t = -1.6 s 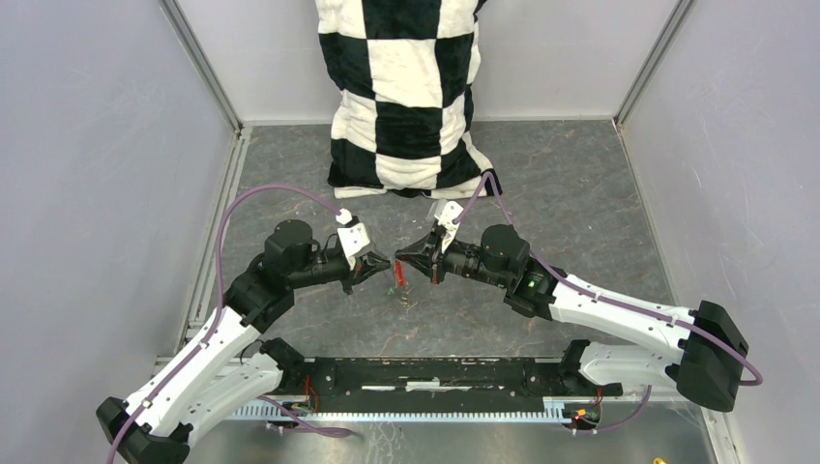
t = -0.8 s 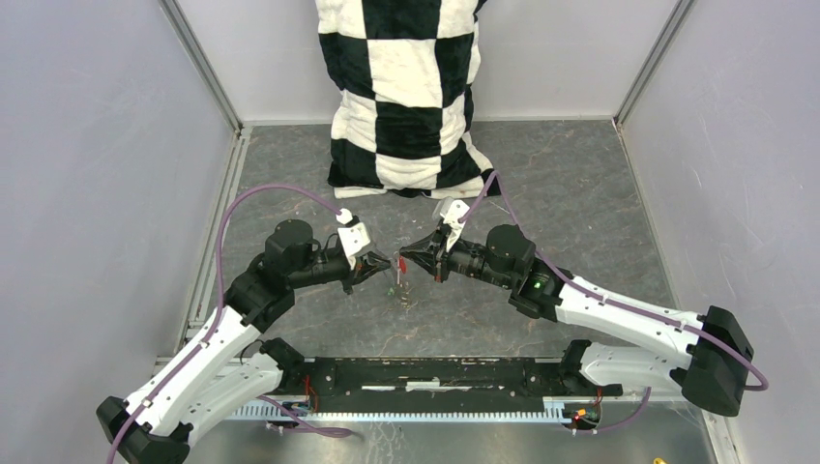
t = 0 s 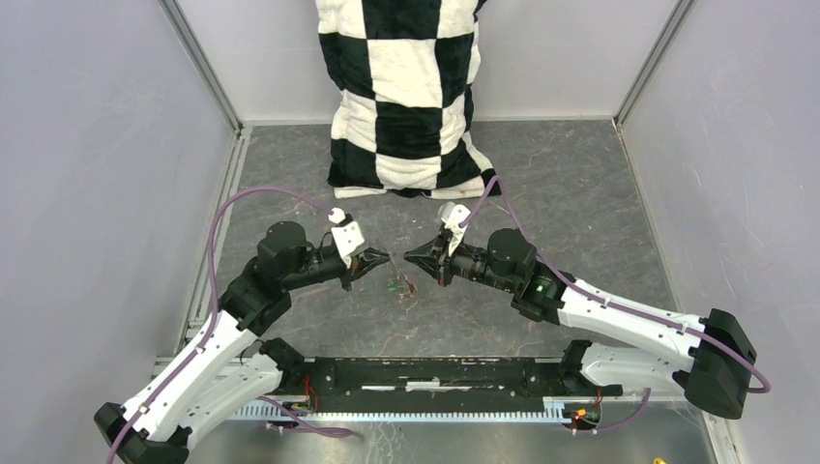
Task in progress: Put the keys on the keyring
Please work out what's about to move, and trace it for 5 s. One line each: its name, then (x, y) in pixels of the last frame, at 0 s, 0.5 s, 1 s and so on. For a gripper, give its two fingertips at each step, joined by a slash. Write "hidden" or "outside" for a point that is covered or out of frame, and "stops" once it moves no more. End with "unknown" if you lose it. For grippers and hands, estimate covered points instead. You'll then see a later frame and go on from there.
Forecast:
key with red tag: (410, 288) (420, 273) (427, 263) (426, 263) (425, 263) (426, 262) (426, 265) hidden hidden hidden hidden
key with green tag: (398, 288) (392, 295) (389, 299) (390, 299) (388, 299) (386, 300) stops
robot's right gripper: (405, 255)/(405, 255) (413, 262)/(424, 246) (442, 277)/(462, 260) (426, 266)/(438, 252) (423, 267)/(428, 260) (421, 265)/(424, 262) (422, 264)/(422, 264) (421, 268)/(421, 268) (429, 284)/(440, 270) (434, 290)/(444, 279) (436, 286)/(440, 282)

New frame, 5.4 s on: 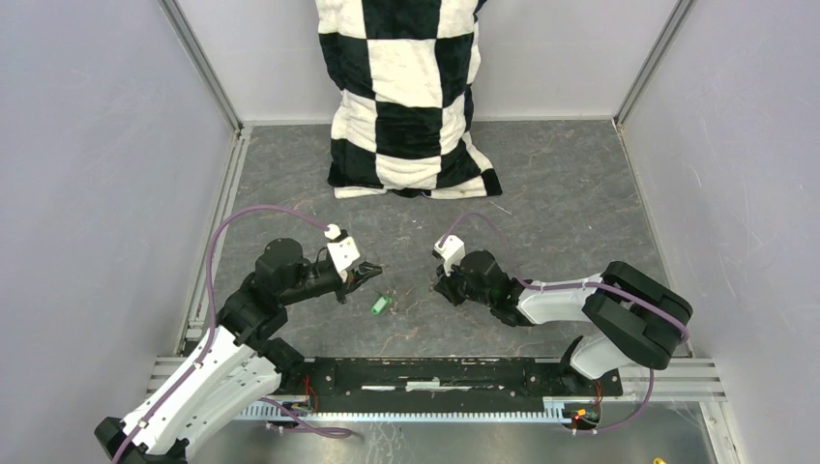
key with red tag: hidden (425, 281) (409, 278) (396, 277) hidden hidden hidden hidden hidden (446, 299) (450, 302)
robot's right gripper: (437, 283)/(438, 282) (428, 276)/(429, 274) (406, 277)/(407, 275) (390, 278)/(391, 276) (392, 274)/(392, 272) (456, 297)/(457, 295) (448, 307)/(460, 293) (448, 294)/(463, 279) (456, 302)/(462, 296) (454, 296)/(454, 296) (449, 294)/(449, 294)

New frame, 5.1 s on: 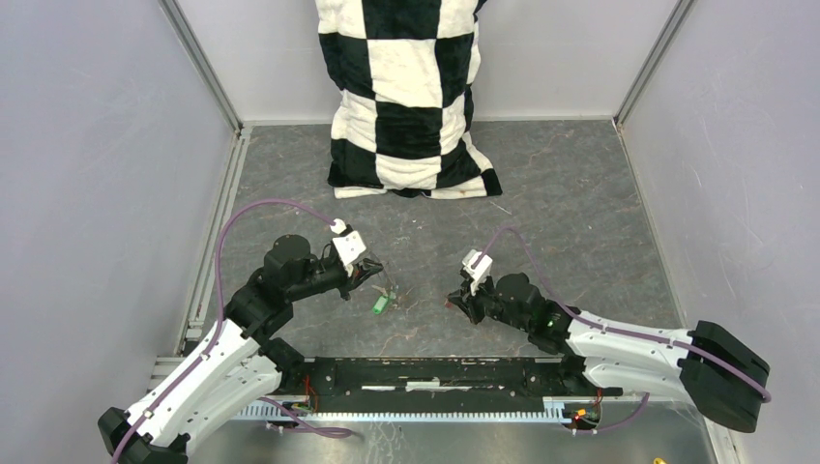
key with red tag: (451, 302) (433, 295) (410, 266) (396, 254) (393, 258) (391, 263) (392, 267) stops
key with green tag: (382, 302) (382, 302) (396, 288) (401, 283) (399, 286) (393, 287) (388, 287) stops
thin metal keyring: (388, 281) (389, 282) (394, 268) (395, 264) (394, 266) (392, 269) stops
robot's right gripper: (448, 297)/(448, 297) (438, 301)/(438, 301) (409, 255)/(409, 255) (399, 251)/(399, 251) (394, 253)/(394, 253) (392, 254)/(392, 254) (394, 257)/(394, 257) stops

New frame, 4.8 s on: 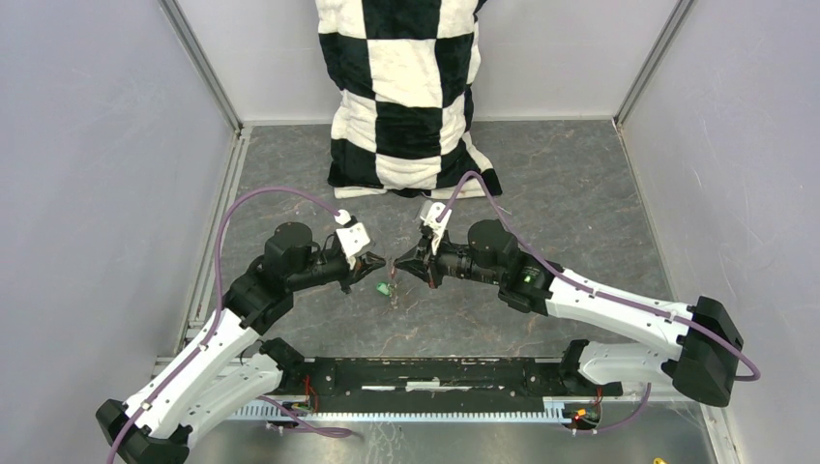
key with red tag: (393, 272) (392, 272) (391, 273) (391, 272) (391, 270) (393, 269) (393, 270) (397, 274) (401, 281) (404, 291) (405, 298)
key with green tag: (386, 290) (384, 289) (383, 288) (383, 288) (383, 288) (383, 288) (387, 288) (395, 297) (399, 305) (398, 314) (400, 318)
robot's left gripper: (385, 261)/(385, 261) (385, 262)/(385, 262) (385, 262)/(385, 262) (385, 264)/(385, 264) (384, 264)/(384, 264) (384, 264)/(384, 264) (385, 263)/(385, 263) (388, 264)/(388, 264) (392, 270)/(392, 270) (395, 279)/(395, 279) (396, 284)/(396, 284)
robot's right gripper: (394, 263)/(394, 263) (391, 262)/(391, 262) (390, 259)/(390, 259) (392, 257)/(392, 257) (393, 258)/(393, 258) (395, 257)/(395, 257) (398, 258)/(398, 258) (398, 260)/(398, 260) (406, 270)/(414, 249) (407, 277)/(412, 245) (402, 288)/(401, 258)

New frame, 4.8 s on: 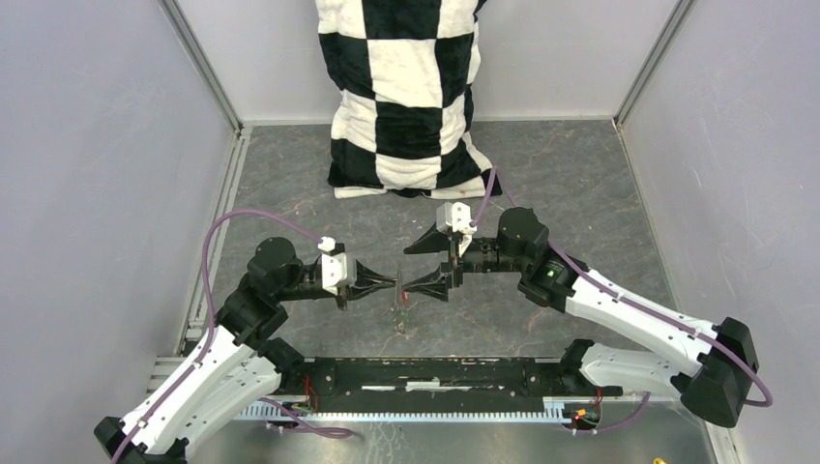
key with red tag: (405, 296) (405, 300) (405, 299) (403, 296) (401, 298) (400, 297) (406, 283) (407, 277) (408, 279) (408, 285) (408, 290)
key with green tag: (398, 319) (402, 316) (400, 318) (406, 311) (412, 305) (409, 306) (403, 307) (407, 303) (408, 304) (407, 308) (405, 313)
robot's left gripper: (396, 282)/(396, 282) (396, 284)/(396, 284) (395, 285)/(395, 285) (397, 282)/(397, 288) (396, 289)/(396, 292) (393, 290)/(393, 290) (402, 270)/(402, 270) (403, 265)/(403, 265) (403, 266)/(403, 266) (403, 279)/(403, 279) (403, 280)/(403, 280)
robot's right gripper: (403, 285)/(404, 252) (400, 290)/(398, 261) (397, 284)/(396, 270) (398, 280)/(398, 280) (394, 287)/(394, 287) (391, 293)/(391, 278) (410, 269)/(412, 251) (410, 264)/(410, 264) (409, 270)/(409, 270) (415, 277)/(416, 253) (411, 277)/(409, 258)

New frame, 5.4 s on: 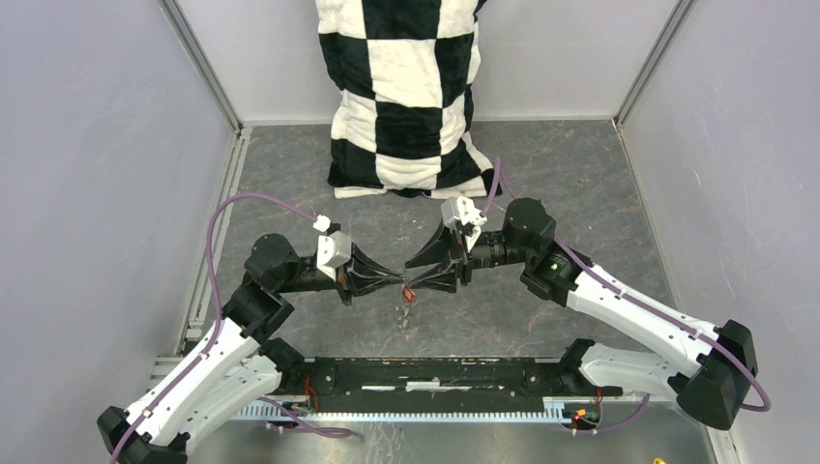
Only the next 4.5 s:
key with red tag: (409, 294) (409, 292) (410, 294) (410, 298) (409, 300) (407, 293) (414, 274) stops
key with green tag: (404, 317) (404, 317) (409, 314) (411, 318) (410, 321) (411, 318) (414, 301) stops
robot's left gripper: (403, 277)/(403, 277) (403, 276)/(403, 276) (402, 277)/(402, 290) (401, 285)/(401, 289) (399, 289)/(399, 289) (398, 283)/(398, 283) (403, 262)/(403, 262) stops
robot's right gripper: (408, 283)/(406, 266) (405, 277)/(404, 275) (406, 278)/(406, 278) (402, 285)/(402, 285) (400, 288)/(400, 288) (397, 277)/(398, 259) (413, 275)/(416, 254) (412, 268)/(412, 268) (412, 276)/(412, 275) (418, 283)/(419, 260)

